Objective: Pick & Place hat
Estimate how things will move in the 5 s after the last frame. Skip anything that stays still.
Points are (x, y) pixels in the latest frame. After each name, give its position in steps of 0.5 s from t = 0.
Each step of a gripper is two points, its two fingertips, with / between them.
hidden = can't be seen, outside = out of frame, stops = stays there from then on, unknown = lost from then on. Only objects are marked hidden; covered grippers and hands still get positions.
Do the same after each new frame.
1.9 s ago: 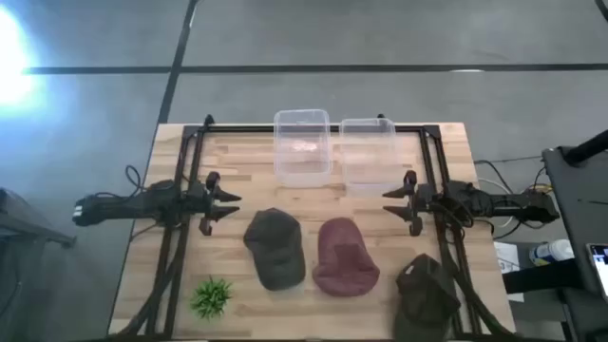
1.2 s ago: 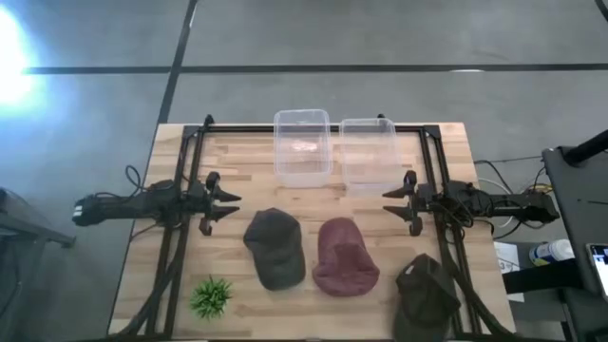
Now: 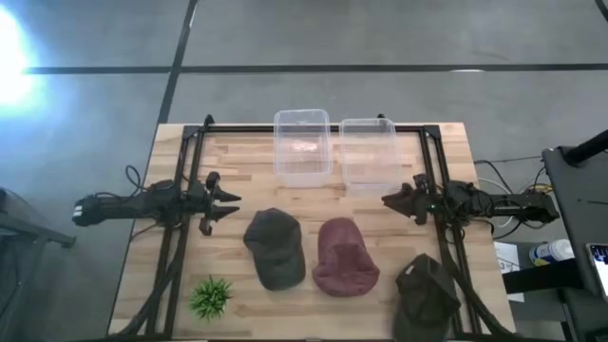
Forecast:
black cap: (425, 298) (425, 298) (425, 298) (425, 298) (425, 298) (425, 298) (423, 298) (413, 269) (398, 183) (405, 150) (384, 146)
maroon cap: (345, 258) (345, 258) (345, 258) (345, 258) (345, 258) (345, 258) (345, 258) (343, 253) (339, 240) stops
robot's right gripper: (383, 203)/(381, 199) (383, 215)/(381, 216) (388, 228)/(391, 225) (401, 259)/(401, 250) (407, 274)/(400, 261) (414, 282)/(406, 266) (413, 273)/(412, 270) (405, 256)/(405, 256) (409, 167)/(409, 167) (418, 110)/(418, 110) (390, 113)/(390, 113)

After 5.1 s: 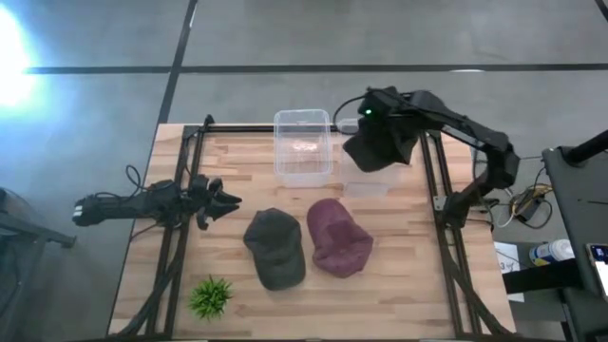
black cap: (378, 146) (375, 142) (368, 141) (354, 154) stops
robot's left gripper: (240, 201)/(239, 206) (240, 201)/(239, 206) (240, 201)/(239, 206) (240, 202)/(239, 206) (240, 202)/(239, 206) (237, 189)/(234, 189) (245, 197)/(243, 197) (251, 221)/(250, 225) (256, 218)/(255, 223) (255, 229)/(254, 234) (256, 253)/(254, 258)
robot's right gripper: (387, 116)/(387, 116) (367, 115)/(369, 115) (347, 124)/(357, 119) (355, 125)/(364, 118) (365, 152)/(374, 145) (335, 211)/(338, 200) (316, 244)/(322, 237) (305, 287)/(314, 283) (287, 297)/(295, 298) (281, 289)/(289, 292) (280, 269)/(288, 271)

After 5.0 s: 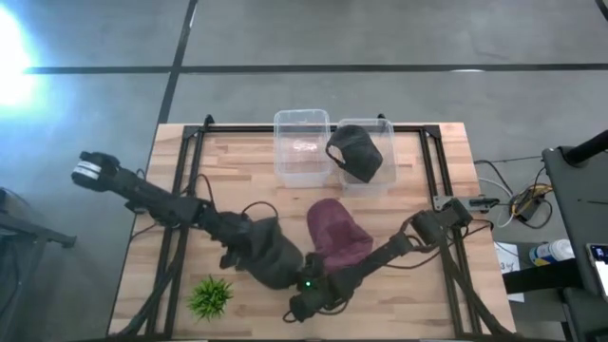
black cap: (354, 153) (354, 153) (354, 153) (354, 153) (363, 157) stops
dark gray cap: (272, 254) (279, 251) (321, 200) (363, 123) (377, 142) (374, 150) (376, 148) stops
maroon cap: (338, 238) (338, 238) (338, 238) (338, 238) (338, 238) (338, 238) (338, 238) (338, 238) (338, 238) (350, 238) (359, 233)
robot's left gripper: (256, 253)/(254, 258) (268, 255)/(266, 260) (258, 236)/(253, 242) (262, 222)/(260, 228) (267, 211)/(267, 217) (268, 198)/(269, 203) (270, 193)/(271, 198) (290, 204)/(292, 208) (299, 221)/(301, 225) (300, 212)/(303, 216) (306, 207)/(309, 211)
robot's right gripper: (280, 269)/(288, 271) (283, 265)/(284, 265) (333, 221)/(334, 221) (375, 144)/(375, 144) (380, 152)/(381, 152) (375, 156)/(375, 156) (367, 150)/(376, 143) (380, 208)/(390, 199) (354, 260)/(363, 250) (373, 258)/(381, 250) (368, 224)/(377, 221)

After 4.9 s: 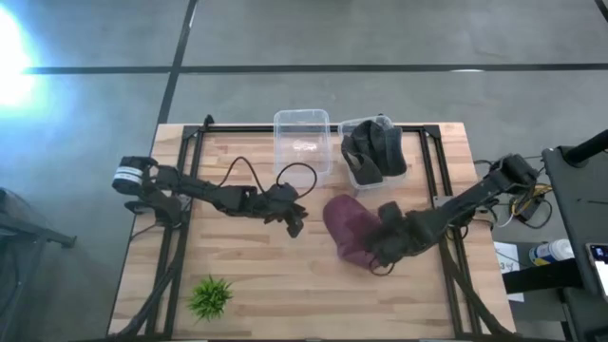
maroon cap: (359, 233) (359, 233) (343, 253) (335, 253) (328, 248) (324, 243) (315, 225) (307, 208) (272, 126) (293, 141) (301, 150)
robot's left gripper: (306, 208)/(309, 212) (299, 215)/(302, 218) (299, 226)/(300, 230) (296, 228)/(298, 229) (292, 229)/(294, 230) (301, 225)/(302, 227) (301, 227)/(302, 228) (294, 208)/(294, 208) (270, 141)/(270, 141) (297, 149)/(297, 149) (293, 148)/(299, 151)
robot's right gripper: (372, 232)/(382, 228) (347, 230)/(357, 229) (331, 262)/(337, 256) (329, 261)/(334, 255) (308, 242)/(313, 238) (311, 238)/(316, 233) (304, 231)/(309, 226) (327, 217)/(332, 211) (347, 179)/(353, 174) (345, 184)/(351, 180) (346, 189)/(352, 184)

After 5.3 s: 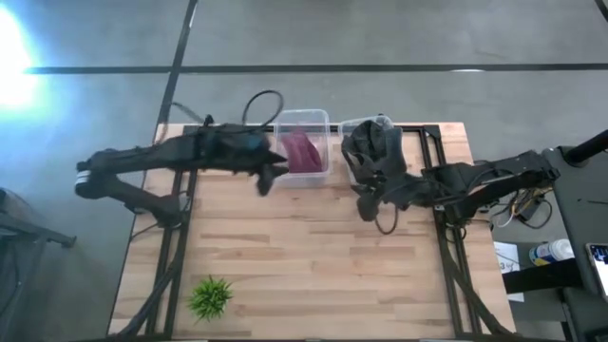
robot's left gripper: (286, 157)/(289, 166) (250, 179)/(249, 188) (247, 207)/(242, 215) (239, 208)/(234, 216) (244, 218)/(241, 225) (239, 210)/(235, 218) (240, 202)/(238, 212) stops
robot's right gripper: (350, 187)/(355, 181) (399, 160)/(404, 155) (396, 190)/(397, 185) (401, 192)/(402, 187) (392, 198)/(393, 193) stops

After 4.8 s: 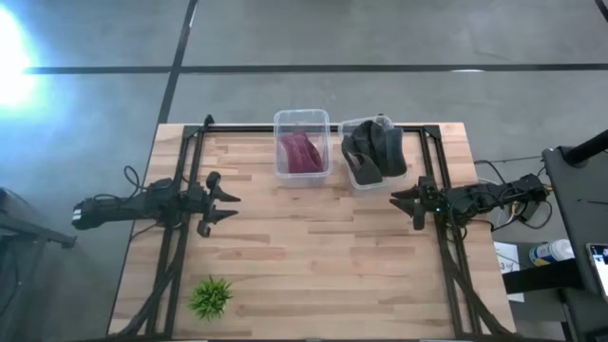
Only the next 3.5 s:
robot's right gripper: (389, 201)/(390, 196) (389, 197)/(391, 192) (389, 197)/(389, 189) (389, 214)/(387, 205) (389, 223)/(386, 214) stops

